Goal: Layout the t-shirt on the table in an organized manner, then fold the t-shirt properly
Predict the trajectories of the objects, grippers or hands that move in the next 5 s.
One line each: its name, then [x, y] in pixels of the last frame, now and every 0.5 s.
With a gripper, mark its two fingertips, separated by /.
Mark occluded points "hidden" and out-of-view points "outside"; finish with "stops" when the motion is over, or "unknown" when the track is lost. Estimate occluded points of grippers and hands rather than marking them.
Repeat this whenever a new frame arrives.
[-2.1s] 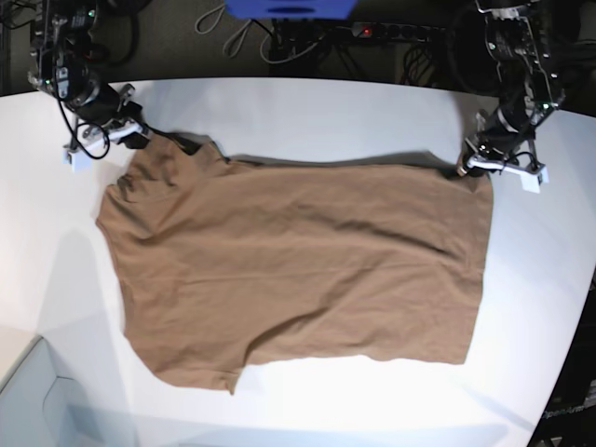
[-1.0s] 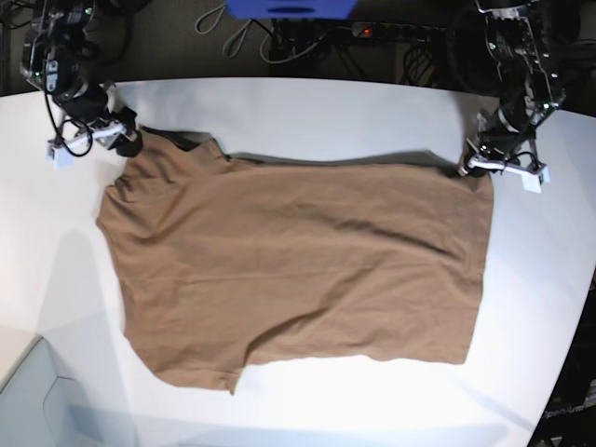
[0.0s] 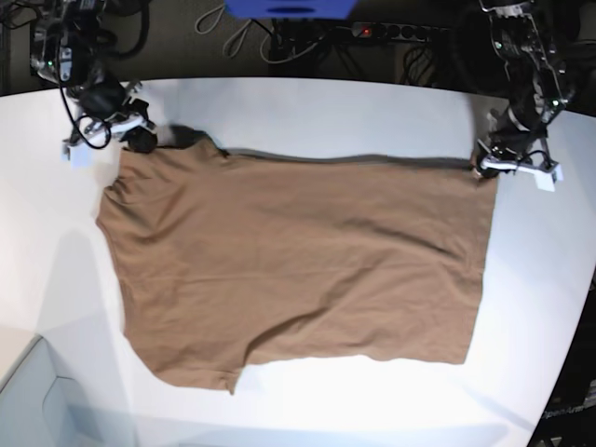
brown t-shirt: [288, 261] [290, 268] [293, 275] stops
robot's left gripper: [486, 175]/[486, 176] [495, 184]/[494, 184] [501, 230]/[500, 231] [487, 245]/[486, 246] [479, 252]/[478, 253] [479, 251]/[478, 251] [487, 244]/[472, 257] [497, 241]/[464, 269] [484, 252]/[451, 281] [489, 296]/[457, 327] [527, 227]/[499, 262]
robot's right gripper: [149, 147]/[148, 146] [152, 172]/[151, 172] [161, 200]/[160, 200] [179, 221]/[178, 220] [172, 229]/[171, 228] [169, 249]/[168, 249] [174, 237]/[173, 236] [168, 241]/[158, 235] [165, 218]/[155, 212] [144, 209]/[134, 203] [120, 205]/[111, 198]

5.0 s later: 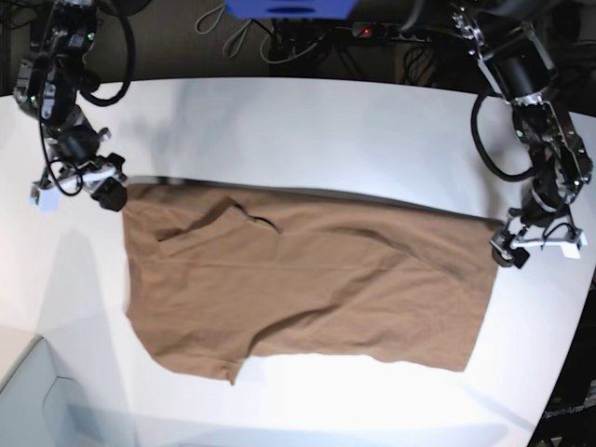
brown t-shirt: [297, 277] [297, 277] [297, 277] [297, 274] [295, 259] [293, 240] [293, 210] [295, 197] stops
robot's left gripper: [527, 227]/[499, 262] [510, 228]/[483, 253] [486, 237]/[485, 238] [485, 236]/[484, 237] [487, 230]/[486, 231] [490, 197]/[489, 198] [496, 152]/[496, 153] [495, 138]/[495, 139] [521, 130]/[512, 149] [573, 172]/[568, 193] [557, 215]/[548, 242]
robot's right gripper: [120, 205]/[111, 198] [120, 198]/[111, 192] [124, 206]/[106, 194] [129, 210]/[113, 195] [129, 195]/[120, 186] [102, 152]/[100, 150] [106, 118]/[104, 117] [122, 103]/[118, 101] [88, 100]/[76, 88] [49, 164]/[33, 151] [113, 280]/[87, 270]

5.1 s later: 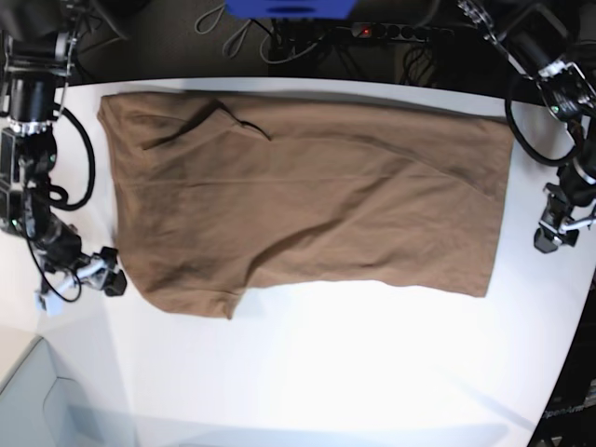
brown t-shirt: [295, 197] [295, 197] [295, 197] [295, 197] [295, 197] [295, 197] [295, 196] [297, 192] [301, 186] [304, 178] [304, 167]
robot's left gripper: [553, 223]/[541, 250] [542, 264]/[522, 289] [532, 268]/[510, 290] [523, 270]/[501, 292] [501, 292]/[474, 307] [482, 290]/[461, 298] [465, 293]/[463, 294] [493, 273]/[492, 274] [500, 282]/[498, 283] [506, 246]/[505, 247] [520, 231]/[518, 232]
robot's right gripper: [122, 288]/[96, 279] [138, 297]/[107, 296] [157, 293]/[127, 294] [170, 285]/[144, 286] [163, 281]/[161, 281] [166, 281]/[164, 281] [168, 286]/[166, 286] [132, 274]/[130, 274] [135, 265]/[133, 265] [135, 239]/[132, 239] [130, 212]/[128, 212]

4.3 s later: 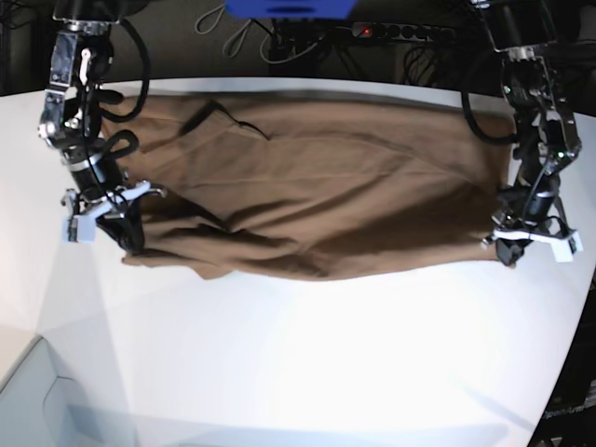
brown t-shirt: [304, 183] [304, 172] [304, 161] [304, 154] [304, 153] [304, 151] [304, 151] [304, 151] [305, 151] stops
robot's left gripper: [505, 260]/[504, 261] [522, 241]/[520, 242] [522, 224]/[520, 225] [510, 188]/[508, 189] [507, 183]/[506, 184] stops
robot's right gripper: [139, 246]/[137, 246] [132, 223]/[129, 223] [124, 205]/[121, 205] [132, 185]/[130, 185] [133, 180]/[131, 180] [140, 160]/[123, 159] [91, 182]/[68, 179] [159, 223]/[136, 226] [181, 205]/[160, 209] [168, 202]/[167, 202] [162, 191]/[161, 191]

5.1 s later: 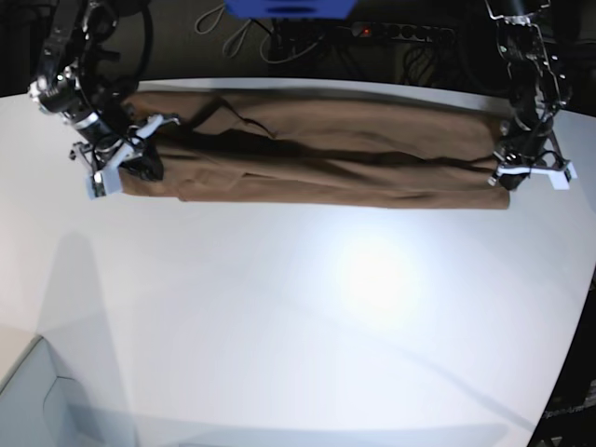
brown t-shirt: [309, 150] [309, 148] [308, 146] [309, 145] [309, 145] [309, 145] [314, 148] [332, 156] [315, 156] [302, 155] [299, 154]
robot's left gripper: [506, 180]/[505, 181] [504, 179]/[502, 181] [501, 177]/[498, 179] [522, 164]/[496, 175] [513, 152]/[489, 165] [500, 160]/[483, 167] [494, 165]/[491, 166] [522, 206]/[519, 207] [414, 202]/[410, 201] [342, 194]/[338, 193] [319, 186]/[315, 185]
robot's right gripper: [158, 176]/[157, 176] [160, 180]/[159, 180] [164, 167]/[163, 167] [164, 167]/[163, 167] [164, 167]/[163, 167] [164, 167]/[163, 167] [164, 166]/[163, 166] [205, 171]/[204, 171] [216, 171]/[215, 171] stops

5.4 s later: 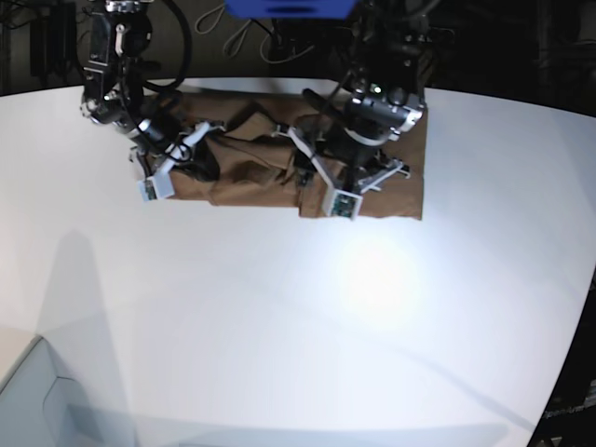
brown t-shirt: [298, 154] [298, 154] [297, 155] [294, 156] [293, 156] [291, 156] [298, 154] [306, 152] [307, 160] [321, 161] [344, 161]
robot's left gripper: [329, 191]/[302, 182] [416, 201]/[403, 201] [418, 195]/[407, 197] [418, 195]/[407, 198] [418, 196]/[407, 198] [418, 196]/[407, 198] [420, 191]/[409, 193] [423, 196]/[412, 198] [474, 191]/[462, 194] [450, 163]/[449, 163] [429, 169]/[429, 169]
robot's right gripper: [215, 174]/[214, 175] [214, 175]/[213, 175] [214, 176]/[212, 176] [197, 181]/[165, 188] [182, 155]/[153, 155] [194, 153]/[165, 153] [189, 153]/[168, 153] [203, 153]/[198, 154] [192, 186]/[186, 188] [234, 179]/[229, 181] [315, 191]/[310, 194]

